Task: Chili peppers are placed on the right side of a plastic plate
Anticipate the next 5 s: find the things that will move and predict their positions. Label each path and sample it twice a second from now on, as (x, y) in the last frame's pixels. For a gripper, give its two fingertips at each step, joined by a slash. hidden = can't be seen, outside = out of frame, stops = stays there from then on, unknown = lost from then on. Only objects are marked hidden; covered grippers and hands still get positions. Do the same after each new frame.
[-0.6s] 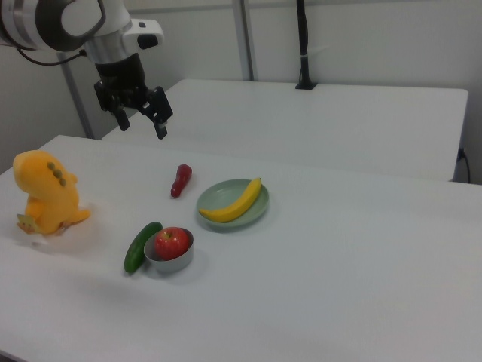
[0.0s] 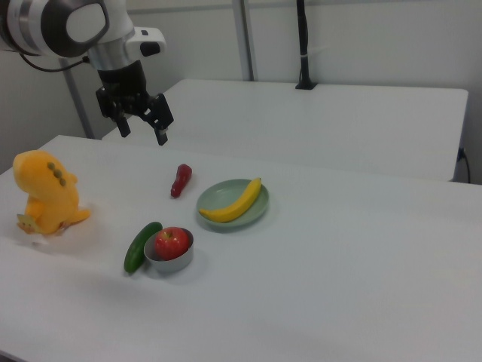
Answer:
red chili pepper: (182, 180) (182, 180) (182, 180) (182, 180) (182, 180) (182, 180) (183, 180) (183, 180) (196, 163) (217, 144) (266, 161)
gripper: (163, 142)/(130, 135) (171, 155)/(139, 147) (174, 148)/(144, 142) (188, 163)/(161, 157) (195, 173)/(170, 167) (195, 178)/(171, 172) (192, 183)/(170, 179) (188, 185)/(180, 183) (192, 178)/(184, 176) (219, 147)/(211, 145) (269, 157)/(261, 154)

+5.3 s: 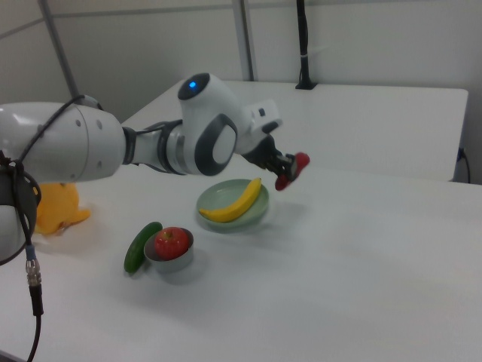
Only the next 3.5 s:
red chili pepper: (292, 170) (291, 195) (289, 220) stops
gripper: (294, 176)/(285, 175) (294, 216)/(284, 214) (292, 222)/(280, 220) (299, 207)/(270, 201) (266, 165)/(238, 159) (180, 145)/(158, 127) (131, 147)/(109, 132) (151, 143)/(118, 136)

